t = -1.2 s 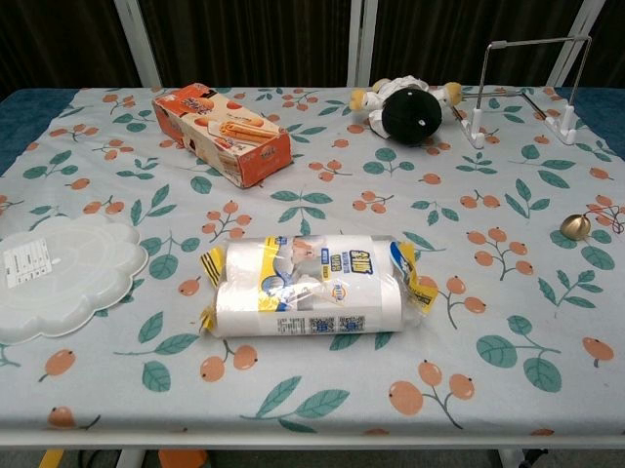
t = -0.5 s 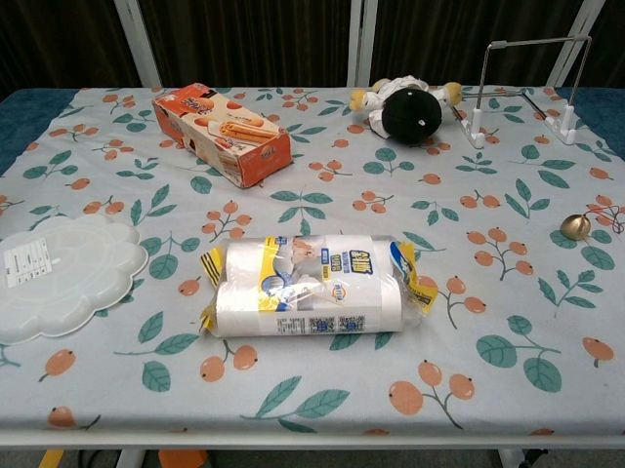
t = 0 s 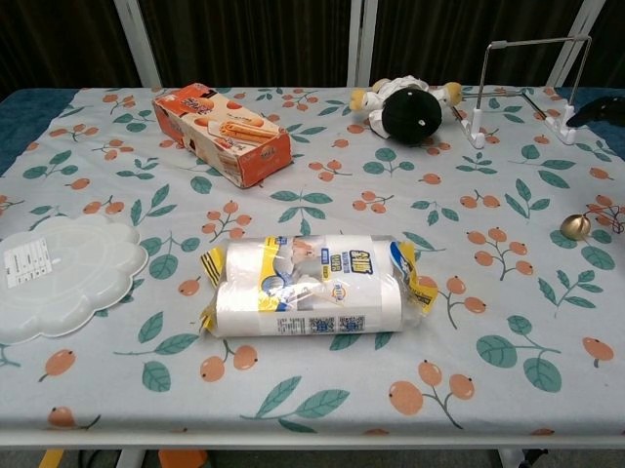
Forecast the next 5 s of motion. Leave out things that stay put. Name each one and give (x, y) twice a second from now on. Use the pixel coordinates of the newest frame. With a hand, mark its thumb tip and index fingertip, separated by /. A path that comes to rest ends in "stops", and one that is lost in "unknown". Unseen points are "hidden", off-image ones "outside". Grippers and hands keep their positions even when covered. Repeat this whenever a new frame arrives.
small brass bell with red string: (575, 227) (575, 227) (575, 227) (575, 227) (575, 227) (575, 227) (575, 227) (577, 227) (571, 191) (566, 154) (570, 147)
right robot hand: (623, 214)/(568, 124) (603, 235)/(556, 170) (590, 231)/(556, 186) (583, 223)/(561, 196) (582, 220)/(570, 204) (582, 220)/(577, 211) (584, 220)/(580, 214) (587, 218)/(584, 213) (584, 181)/(580, 176) (581, 144)/(577, 139) (586, 136)/(582, 130)

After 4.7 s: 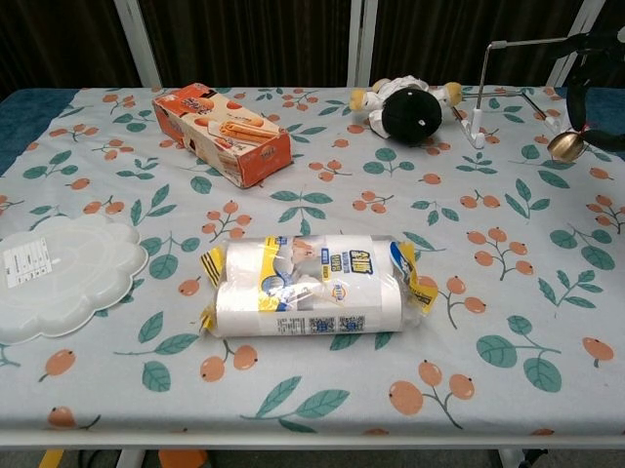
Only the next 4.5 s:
small brass bell with red string: (566, 146) (573, 147) (582, 136) (575, 130) (589, 132) (584, 185) (574, 203) (570, 220) (565, 230) (563, 231)
right robot hand: (582, 136)/(578, 130) (588, 136)/(585, 130) (598, 125)/(594, 120) (593, 119)/(589, 114) (608, 121)/(603, 116) (594, 175)/(590, 171) (583, 193)/(579, 189) (580, 210)/(576, 206) (577, 220)/(573, 214) (602, 223)/(550, 148)

